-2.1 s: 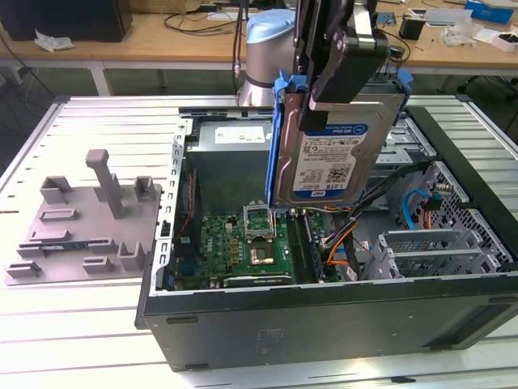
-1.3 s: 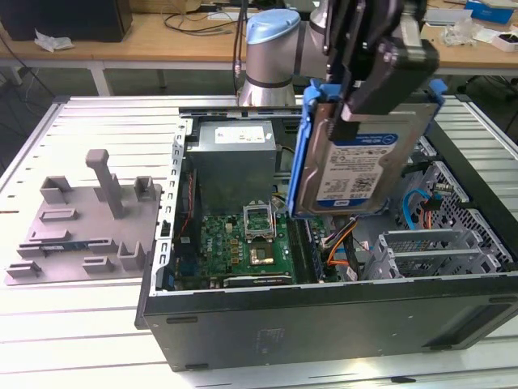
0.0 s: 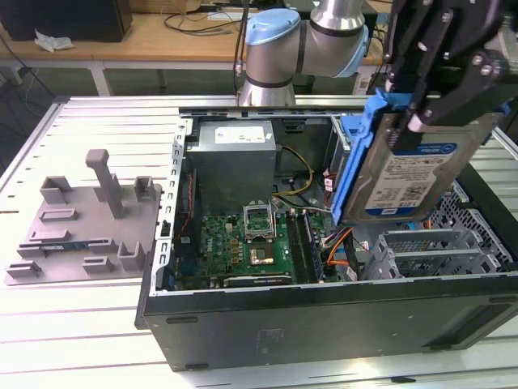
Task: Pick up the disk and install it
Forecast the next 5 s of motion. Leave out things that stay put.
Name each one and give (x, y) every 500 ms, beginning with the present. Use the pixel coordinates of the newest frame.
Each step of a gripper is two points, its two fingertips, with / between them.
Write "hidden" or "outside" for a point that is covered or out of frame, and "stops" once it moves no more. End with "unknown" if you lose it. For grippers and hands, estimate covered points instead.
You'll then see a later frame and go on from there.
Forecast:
hard disk in blue caddy: (410, 160) (433, 164) (457, 168) (480, 171) (490, 173) (495, 173) (494, 172) (490, 170) (487, 169) stops
gripper: (392, 123)/(404, 144) (415, 127)/(429, 148) (443, 131)/(458, 153) (467, 133)/(484, 155) (479, 134)/(496, 155) (480, 134)/(498, 155) (478, 133)/(496, 155) (474, 132)/(492, 153) (472, 131)/(489, 152) stops

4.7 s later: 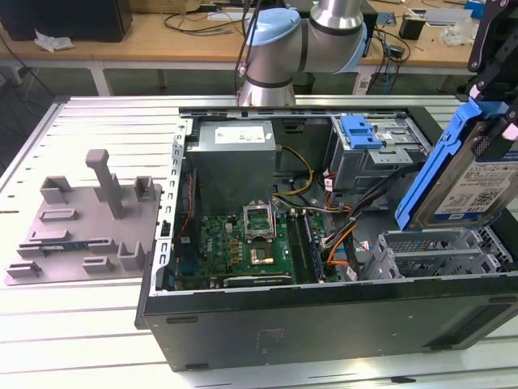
hard disk in blue caddy: (485, 168) (484, 168) (484, 169) (483, 170) (483, 171) (482, 172) (481, 174) (480, 176) (480, 177) (478, 179) (477, 181)
gripper: (469, 130)/(485, 150) (468, 130)/(485, 151) (467, 132)/(484, 153) (467, 133)/(483, 153) (467, 133)/(483, 154) (466, 134)/(482, 155) (465, 136)/(481, 157) (464, 139)/(479, 159) (463, 140)/(479, 161) stops

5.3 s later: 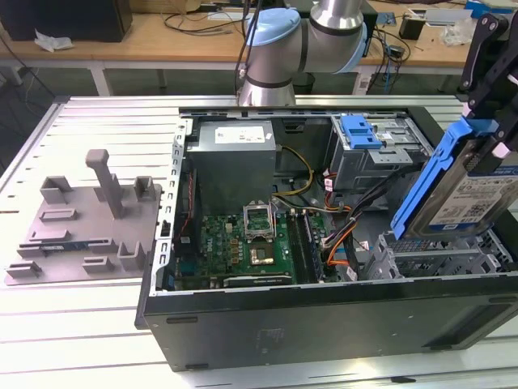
hard disk in blue caddy: (477, 182) (476, 183) (475, 185) (474, 187) (473, 188) (472, 190) (471, 191) (469, 193) (468, 194) (468, 196) (466, 199)
gripper: (461, 145)/(477, 166) (460, 147)/(475, 168) (459, 149)/(474, 170) (458, 151)/(473, 172) (457, 153)/(472, 174) (456, 155)/(470, 175) (455, 156)/(469, 177) (454, 158)/(468, 179) (453, 160)/(467, 181) (452, 162)/(466, 183) (450, 164)/(464, 185)

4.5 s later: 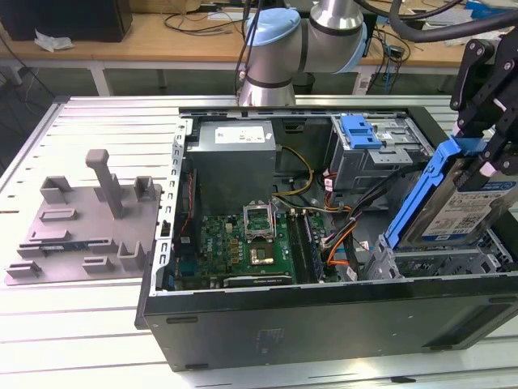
hard disk in blue caddy: (468, 196) (466, 199) (464, 201) (463, 202) (461, 205) (459, 209) (457, 212) (455, 215) (453, 218) (450, 221) (444, 229)
gripper: (452, 162)/(466, 183) (450, 164)/(464, 185) (449, 167)/(463, 188) (448, 169)/(461, 190) (446, 171)/(460, 192) (444, 175)/(457, 196) (441, 179)/(454, 200) (439, 184)/(451, 204) (437, 186)/(449, 207) (434, 191)/(446, 211) (432, 194)/(444, 215)

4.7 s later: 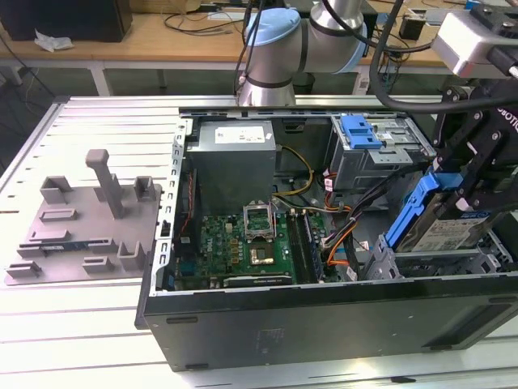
hard disk in blue caddy: (449, 223) (440, 233) (432, 243) (423, 254) (419, 258) stops
gripper: (433, 192)/(445, 213) (431, 196)/(443, 216) (430, 197)/(442, 218) (429, 196)/(442, 219) (429, 195)/(443, 221) (429, 195)/(443, 221) (429, 195)/(443, 221) (429, 195)/(443, 221) (427, 194)/(442, 218) (422, 185)/(437, 207) (416, 175)/(430, 195)

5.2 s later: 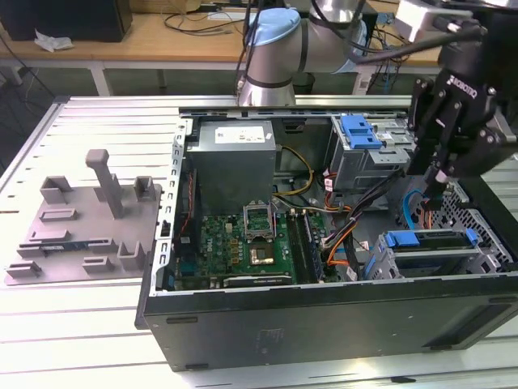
gripper: (414, 172)/(429, 191) (410, 161)/(426, 173) (408, 152)/(424, 161) (407, 148)/(423, 156) (408, 148)/(424, 156) (416, 147)/(434, 155) (421, 146)/(440, 154) (422, 149)/(440, 158) (426, 150)/(443, 159) (426, 151)/(444, 159) (435, 152)/(452, 160)

